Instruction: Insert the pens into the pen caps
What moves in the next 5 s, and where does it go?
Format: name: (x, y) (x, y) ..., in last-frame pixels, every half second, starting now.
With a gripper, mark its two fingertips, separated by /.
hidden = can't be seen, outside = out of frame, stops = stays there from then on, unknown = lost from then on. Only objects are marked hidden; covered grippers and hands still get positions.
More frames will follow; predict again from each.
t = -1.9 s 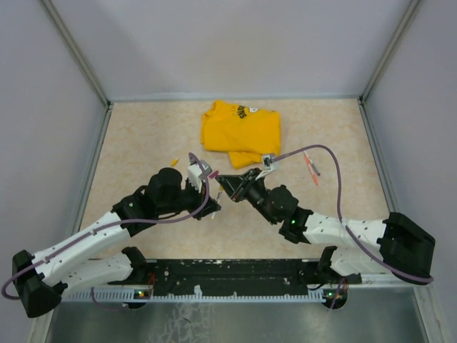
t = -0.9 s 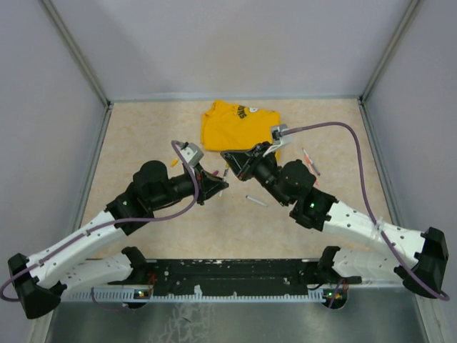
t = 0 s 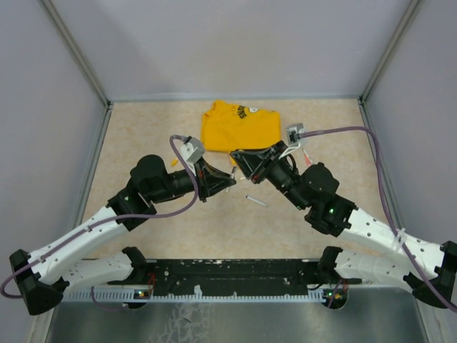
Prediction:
white pen with yellow end: (231, 177) (233, 165) (224, 162) (216, 179) (204, 186) (200, 184) (200, 185) (202, 187) stops
yellow pen cap: (236, 159) (236, 145) (228, 142) (221, 164) (209, 171) hidden hidden (205, 174) (206, 174) hidden hidden
robot's left gripper: (234, 178)/(234, 178) (235, 169)/(235, 169) (225, 165)/(225, 165) (219, 192)/(219, 192) (198, 194)/(198, 194) (197, 191)/(197, 191) (196, 191)/(199, 191) (193, 184)/(199, 185) (197, 175)/(203, 176) (205, 171)/(211, 173) (200, 172)/(206, 175)
robot's right gripper: (231, 152)/(234, 151) (232, 166)/(236, 163) (249, 185)/(254, 183) (257, 194)/(262, 193) (260, 197)/(266, 196) (263, 197)/(269, 197) (264, 198)/(269, 198) (263, 200)/(269, 200) (264, 203)/(270, 203) (274, 202)/(280, 203) (294, 188)/(301, 190)

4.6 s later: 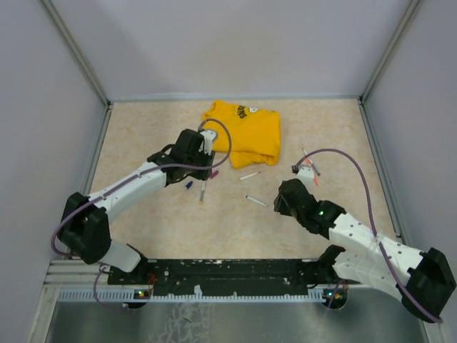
white pen with magenta tip: (311, 162) (311, 162) (311, 162) (311, 162) (311, 162) (312, 161) (314, 161) (318, 159) (322, 154) (317, 156) (293, 159)
robot's left gripper: (205, 171)/(211, 174) (199, 172)/(205, 175) (194, 173)/(201, 176) stops
robot's right gripper: (276, 201)/(282, 202) (295, 186)/(301, 187) (303, 164)/(310, 165) (313, 163)/(321, 164) (314, 166)/(321, 167) (312, 168)/(317, 168) (312, 168)/(314, 168) (320, 165)/(321, 165) (323, 161)/(325, 161) (321, 163)/(323, 164) (292, 169)/(293, 169)

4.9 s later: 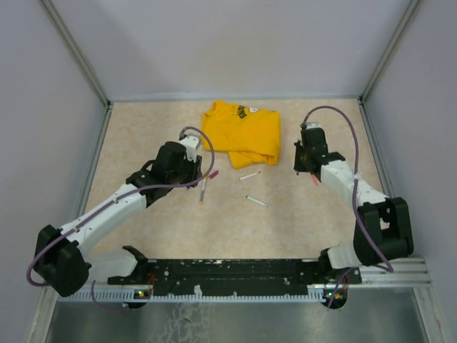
white pen with magenta tip: (298, 156) (264, 176) (237, 179) (221, 175) (216, 174) (213, 174) (210, 174) (200, 173) (192, 173) (186, 175) (182, 176)
robot's left gripper: (193, 172)/(201, 175) (193, 169)/(202, 172) (202, 168)/(211, 170) (207, 170)/(216, 172) (210, 172)/(219, 174) (214, 173)/(219, 175) (217, 175)/(218, 175) (205, 176)/(206, 176) (193, 172)/(194, 172) (191, 175)/(192, 176) (185, 177)/(186, 177)
robot's right gripper: (298, 165)/(299, 165) (261, 189)/(263, 189) (235, 191)/(237, 191) (220, 186)/(221, 185) (214, 184)/(214, 184) (211, 183)/(212, 183) (211, 185)/(213, 184) (219, 184)/(223, 182) (223, 170)/(230, 164) (216, 177)/(221, 167) (210, 179)/(214, 168)

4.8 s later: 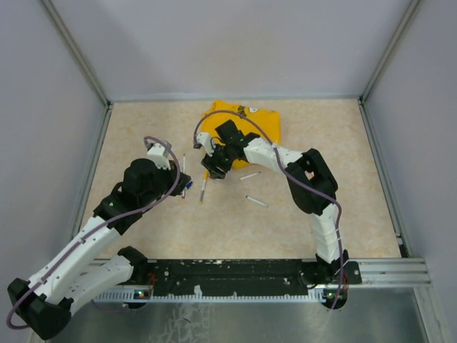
magenta pen cap: hidden hidden hidden (234, 184) hidden hidden hidden hidden hidden (251, 218) (251, 218)
robot's right gripper: (211, 178)/(215, 168) (209, 180)/(212, 169) (210, 178)/(212, 172) (219, 179)/(220, 177) (233, 196)/(235, 195) (243, 207)/(245, 206) (244, 211)/(251, 209) (247, 215)/(254, 213) (247, 216)/(253, 213) (245, 213)/(249, 212) (245, 214)/(250, 212)

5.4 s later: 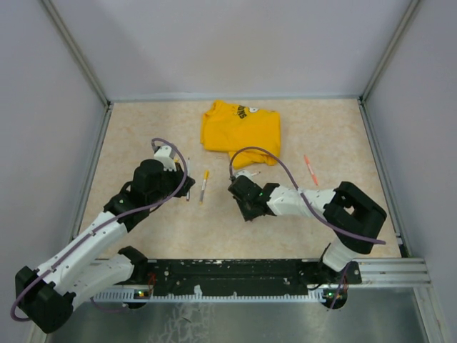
white pen with magenta tip: (189, 179) (190, 178) (191, 177) (205, 185) (227, 198) (233, 201) stops
magenta pen cap: (251, 219) hidden hidden hidden (253, 180) (255, 175) (252, 172) (250, 173) (248, 175) (246, 176) (244, 177)
robot's left gripper: (192, 180)/(193, 180) (192, 180)/(193, 180) (193, 179)/(194, 179) (207, 182)/(207, 183) (232, 200)/(233, 201) (241, 204)/(242, 205) stops
robot's right gripper: (246, 215)/(250, 213) (248, 214)/(250, 213) (247, 200)/(249, 199) (241, 190)/(242, 189) (254, 177)/(255, 177) (261, 167)/(262, 167) (252, 169)/(253, 169) (251, 169)/(252, 169) (250, 170)/(250, 170) (247, 172)/(248, 172) (244, 174)/(244, 174)

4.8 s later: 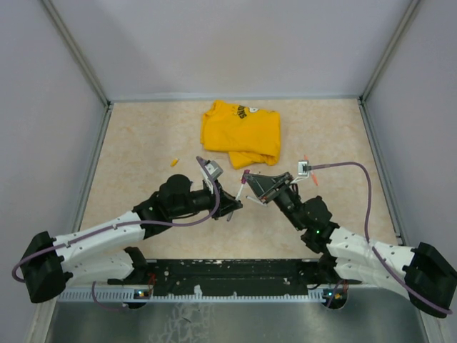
white pen with magenta tip: (236, 200) (235, 199) (235, 198) (235, 195) (234, 189) (233, 188) (238, 194) (238, 195) (238, 197) (237, 198) (237, 202)
magenta pen cap: (245, 177) (242, 178) (241, 179) (239, 178) (238, 171) (237, 170) (243, 177) (244, 179) (243, 181) (242, 183) (241, 187)
robot's left gripper: (242, 204)/(242, 204) (241, 202)/(241, 202) (241, 198)/(241, 199) (241, 196)/(242, 197) (241, 189)/(242, 190) (239, 189)/(240, 189) (244, 195)/(245, 196) (245, 197)/(245, 197) (245, 191)/(245, 192) (243, 192)/(244, 193) (242, 200)/(243, 201)
robot's right gripper: (246, 173)/(246, 173) (242, 176)/(243, 175) (240, 176)/(241, 176) (239, 176)/(239, 176) (238, 184)/(240, 183) (251, 171)/(256, 169) (240, 163)/(248, 161) (239, 166)/(242, 165) (240, 164)/(242, 164) (237, 168)/(238, 167) (236, 178)/(237, 177)

